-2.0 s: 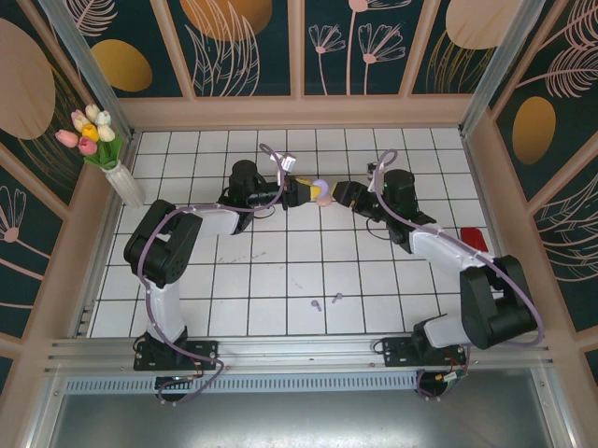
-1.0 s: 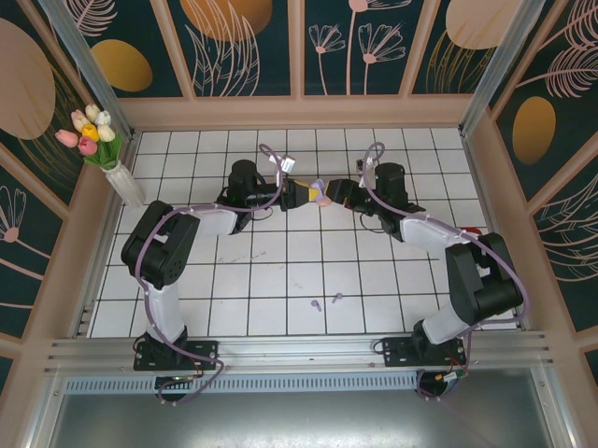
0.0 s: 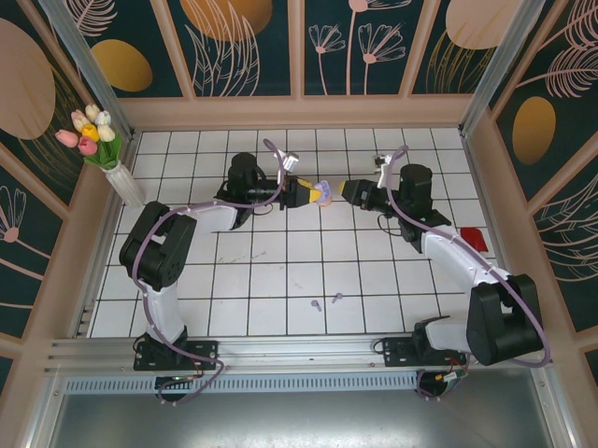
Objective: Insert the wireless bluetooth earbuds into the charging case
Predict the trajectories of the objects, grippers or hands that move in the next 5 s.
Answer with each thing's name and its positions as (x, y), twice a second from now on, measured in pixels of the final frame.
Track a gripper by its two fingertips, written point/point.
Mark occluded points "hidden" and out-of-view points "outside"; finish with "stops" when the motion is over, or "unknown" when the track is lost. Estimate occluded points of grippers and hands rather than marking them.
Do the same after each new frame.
purple charging case: (321, 190) (322, 190) (322, 190) (322, 190) (321, 188) (323, 185) (323, 187) (316, 197) (314, 201) stops
robot's left gripper: (318, 191)/(319, 193) (319, 191)/(319, 194) (319, 192)/(319, 194) (319, 191)/(319, 194) (319, 188)/(320, 193) (318, 176)/(321, 184) (311, 162)/(316, 173) (307, 184)/(311, 192) (312, 196)/(315, 202) stops
robot's right gripper: (340, 185)/(347, 187) (333, 196)/(338, 196) (328, 193)/(333, 193) (326, 192)/(329, 192) (326, 191)/(326, 191) (330, 187)/(330, 187) (331, 188)/(331, 188) (325, 198)/(325, 198) (320, 200)/(320, 200) stops

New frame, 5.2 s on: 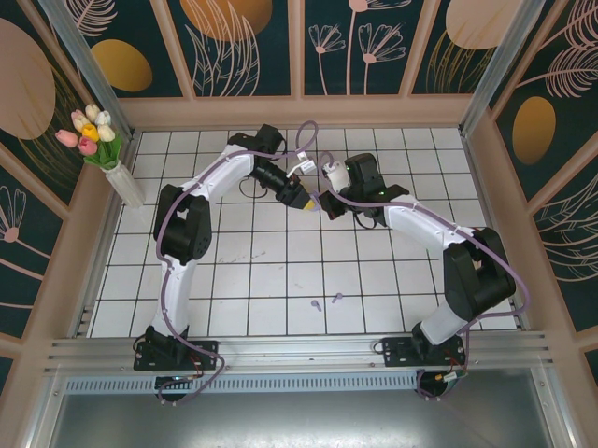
purple charging case: (313, 202) (311, 199) (309, 197) (296, 178) (275, 162) (269, 162) (271, 166) (272, 169) (274, 170) (276, 171) (283, 179)
robot's left gripper: (311, 201)/(313, 206) (312, 201)/(314, 205) (313, 207)/(314, 209) (296, 174)/(299, 177) (273, 170)/(277, 174) (268, 171)/(273, 175) (272, 173)/(277, 177) (274, 174)/(279, 178) (274, 174)/(279, 178) (276, 174)/(281, 178) (283, 181)/(287, 186)
robot's right gripper: (321, 200)/(321, 200) (321, 200)/(322, 199) (324, 195)/(335, 190) (342, 211)/(357, 216) (335, 259)/(350, 268) (331, 282)/(345, 291) (334, 288)/(347, 297) (334, 291)/(344, 299) (337, 294)/(343, 297) (337, 271)/(342, 273) (345, 241)/(350, 242)

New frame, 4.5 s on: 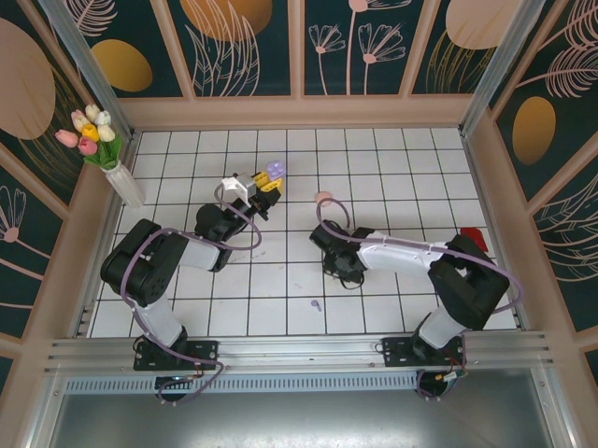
purple charging case: (276, 171) (283, 179) (290, 188) (297, 194) (302, 190) (307, 186) stops
robot's left gripper: (276, 174)/(281, 178) (283, 182)/(287, 186) (291, 194)/(294, 200) (297, 199)/(300, 205) (306, 190)/(308, 196) stops
robot's right gripper: (337, 270)/(342, 272) (345, 241)/(350, 242) (347, 221)/(352, 222) (345, 175)/(350, 176) (333, 166)/(338, 167) (324, 168)/(328, 168) (318, 173)/(322, 173) (316, 177)/(321, 176) (315, 178)/(319, 178) (314, 180)/(317, 179) (308, 184)/(312, 183)

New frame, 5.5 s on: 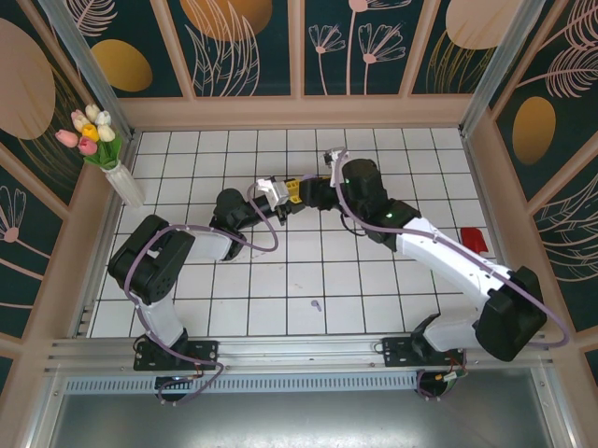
purple charging case: (307, 183) (305, 180) (298, 178) (290, 175) (284, 174) (283, 174) (284, 174) (285, 173) (290, 172) (298, 172) (300, 171)
purple earbud: hidden (305, 183) (298, 182) (291, 179) (285, 177) (284, 177) (285, 177) (286, 177) (291, 176) (297, 175) hidden
robot's left gripper: (308, 186)/(311, 193) (306, 184)/(309, 190) (297, 181)/(301, 186) (287, 178)/(292, 183) (283, 177)/(287, 182) (282, 176)/(287, 182) (282, 176)/(287, 182) (283, 176)/(288, 182) (289, 175)/(294, 181) (299, 174)/(303, 180) (303, 170)/(306, 176)
robot's right gripper: (302, 184)/(319, 181) (328, 166)/(348, 168) (319, 252)/(335, 254) (311, 305)/(325, 301) (311, 303)/(323, 299) (312, 304)/(322, 300) (313, 303)/(320, 300) (320, 286)/(325, 284) (335, 205)/(341, 206) (324, 157)/(330, 157) (310, 152)/(315, 151)

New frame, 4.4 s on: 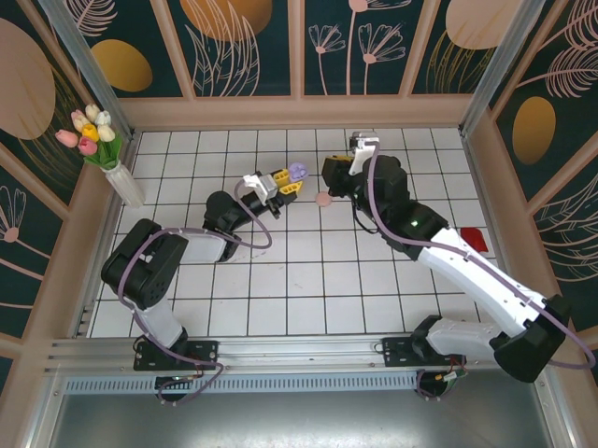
robot's right gripper: (328, 159)/(334, 159) (312, 151)/(318, 150) (302, 158)/(308, 157) (305, 157)/(310, 156) (302, 160)/(307, 160) (302, 163)/(307, 162) (297, 166)/(303, 164) (289, 166)/(308, 161) (316, 121)/(333, 122) (309, 146)/(316, 147) (310, 165)/(316, 165)

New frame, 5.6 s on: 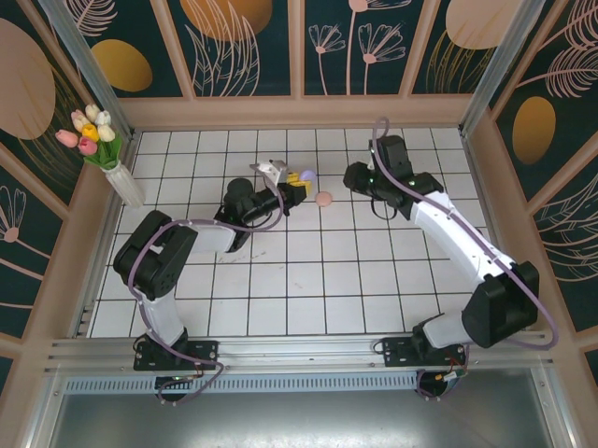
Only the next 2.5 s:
purple charging case: (307, 177) (306, 191) (305, 205) (304, 217) stops
robot's left gripper: (306, 179)/(309, 182) (304, 215)/(307, 214) (300, 218)/(310, 211) (255, 205)/(278, 192) (191, 177)/(227, 176) (169, 199)/(205, 198)
robot's right gripper: (349, 176)/(358, 179) (352, 190)/(363, 195) (354, 184)/(367, 191) (374, 170)/(403, 187) (424, 199)/(455, 216) (417, 204)/(449, 215)

